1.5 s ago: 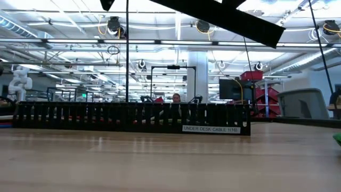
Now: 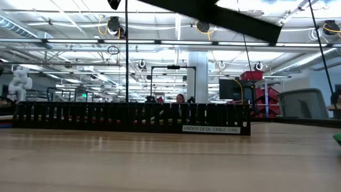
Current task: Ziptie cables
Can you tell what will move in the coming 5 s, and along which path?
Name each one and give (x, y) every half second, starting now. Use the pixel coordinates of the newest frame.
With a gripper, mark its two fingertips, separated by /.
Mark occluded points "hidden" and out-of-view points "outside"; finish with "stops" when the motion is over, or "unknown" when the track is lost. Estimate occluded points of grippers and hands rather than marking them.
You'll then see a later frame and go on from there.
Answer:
long black raceway cover: (205, 12) (190, 31) (181, 47) (191, 46) (196, 40) (199, 38) (200, 39) (200, 40) (199, 43) stops
robot's left gripper: outside (136, 16)/(136, 16) (138, 9)/(138, 9) (139, 5)/(139, 5) (141, 1)/(141, 1) outside outside outside outside outside outside
robot's right gripper: (202, 9)/(205, 11) outside outside/(173, 10) (158, 3)/(158, 14) outside/(152, 12) (150, 3)/(152, 15) (154, 7)/(155, 18) stops

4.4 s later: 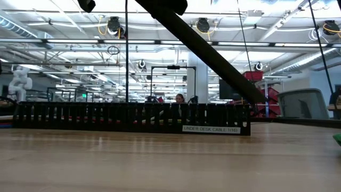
long black raceway cover: (197, 45) (198, 45) (200, 41) (207, 47) (224, 57) (246, 89) (254, 108) (258, 124) (258, 127) stops
robot's left gripper: outside outside outside (139, 2)/(137, 3) (129, 17)/(128, 18) (112, 38)/(110, 38) (101, 44)/(100, 44) (130, 68)/(129, 68) (150, 108)/(150, 108) (151, 114)/(151, 114) (153, 114)/(152, 114)
robot's right gripper: (154, 4)/(154, 15) (155, 5)/(155, 16) (158, 7)/(157, 18) (168, 17)/(165, 26) (180, 30)/(178, 37) (204, 46)/(200, 54) (198, 47)/(196, 52) (247, 101)/(243, 103) (253, 92)/(255, 96) (252, 128)/(253, 126) (249, 139)/(249, 139)

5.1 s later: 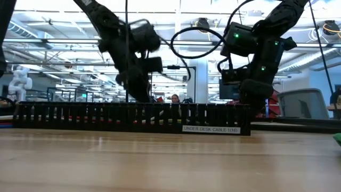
long black raceway cover: (257, 127) (241, 88) (218, 53) (202, 24) (195, 13) (189, 14) (185, 17) (179, 23) (174, 30) (169, 44) (173, 52)
robot's left gripper: (153, 112)/(152, 111) (150, 45)/(150, 44) (138, 3)/outside (113, 16)/(116, 2) (118, 7)/outside (125, 9)/outside (128, 8)/(128, 5) (129, 11)/(129, 11) (127, 19)/(127, 19) (131, 17)/(131, 17) (139, 20)/(139, 20)
robot's right gripper: (249, 134)/(249, 134) (237, 88)/(237, 88) (217, 50)/(217, 50) (208, 18)/(208, 18) (204, 14)/(204, 14) (198, 15)/(198, 15) (197, 17)/(197, 17) (196, 16)/(196, 16) outside outside outside/(175, 6)

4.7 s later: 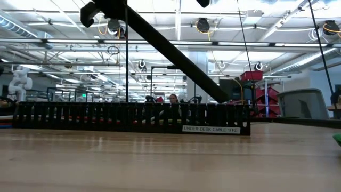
long black raceway cover: (168, 51) (176, 52) (177, 53) (182, 52) (193, 53) (202, 53) (207, 52) (206, 55) stops
robot's left gripper: (136, 22)/(136, 22) (139, 18)/(139, 18) (141, 17)/(141, 17) (140, 15)/(140, 15) (145, 14)/(145, 14) (154, 10)/(154, 10) (151, 14)/(151, 14) (151, 12)/(151, 12) (152, 11)/(152, 11) stops
robot's right gripper: outside outside/(173, 6) (161, 0)/(162, 19) outside/(154, 22) (155, 13)/(157, 32) (157, 12)/(158, 32) (159, 16)/(159, 33) (162, 20)/(161, 35) (162, 20)/(162, 33) stops

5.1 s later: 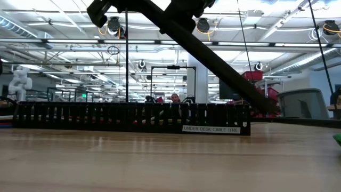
long black raceway cover: (205, 57) (202, 59) (200, 61) (222, 65) (243, 63) (250, 80) (256, 93) (259, 94) (260, 102) (253, 88) (258, 89)
robot's left gripper: (154, 10)/(153, 10) (156, 5)/(153, 9) (149, 3)/(146, 8) (127, 16)/(124, 19) (115, 33)/(111, 34) (109, 52)/(105, 52) (115, 56)/(112, 56) stops
robot's right gripper: (163, 19)/(162, 32) (163, 19)/(162, 31) (164, 21)/(163, 33) (180, 33)/(177, 45) (187, 34)/(185, 51) (201, 64)/(200, 77) (211, 90)/(211, 98) (217, 92)/(215, 100) (219, 102)/(218, 108) (210, 86)/(209, 94) (214, 89)/(213, 95)

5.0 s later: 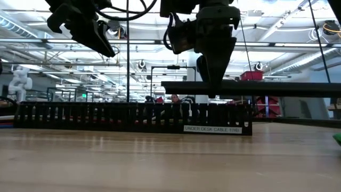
long black raceway cover: (258, 89) (257, 102) (253, 102) (246, 96) (240, 90) (239, 95) (237, 100) (236, 103) stops
robot's left gripper: (114, 56)/(111, 56) (114, 56)/(110, 56) (114, 55)/(111, 55) (112, 60)/(109, 59) (94, 81)/(89, 81) (95, 84)/(90, 85) (83, 95)/(77, 95) (89, 94)/(83, 94) (81, 93)/(74, 93) (87, 80)/(80, 79) (103, 78)/(103, 78)
robot's right gripper: (214, 89)/(213, 95) (213, 102)/(212, 107) (202, 102)/(202, 106) (201, 98)/(202, 104) (188, 80)/(191, 89) (177, 86)/(181, 95) (184, 101)/(187, 106) (179, 106)/(184, 110) stops

